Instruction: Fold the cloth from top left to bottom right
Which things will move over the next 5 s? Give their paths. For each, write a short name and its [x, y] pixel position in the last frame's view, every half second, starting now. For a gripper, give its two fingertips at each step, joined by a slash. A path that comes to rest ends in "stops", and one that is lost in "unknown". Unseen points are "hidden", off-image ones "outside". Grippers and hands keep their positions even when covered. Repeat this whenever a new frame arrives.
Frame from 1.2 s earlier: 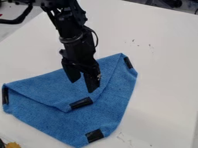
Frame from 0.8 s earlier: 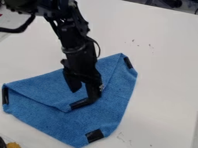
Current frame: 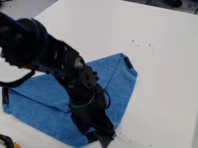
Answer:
blue cloth with black taped corners: [77, 100] [77, 100] [78, 100] [79, 105] [80, 112] [80, 112] [80, 112] [80, 112] [80, 112] [81, 113] [80, 110]
black robot gripper: [86, 133]/[107, 147] [92, 138]/[106, 144] [94, 138]/[100, 139] [96, 126]/[100, 126] [99, 107]/[102, 107] [88, 105]/[94, 107] [85, 135]/[106, 147] [91, 146]/[113, 147] [94, 147]/[114, 147] [100, 147]/[112, 147] [101, 136]/[107, 136]

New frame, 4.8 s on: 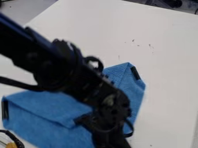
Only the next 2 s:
blue cloth with black taped corners: [81, 113] [78, 106] [77, 104] [74, 102] [74, 101]
black robot gripper: [104, 147]/[109, 147] [96, 120]/[101, 120] [86, 106]/[92, 108] [80, 96]/[89, 104] [72, 85]/[84, 98]

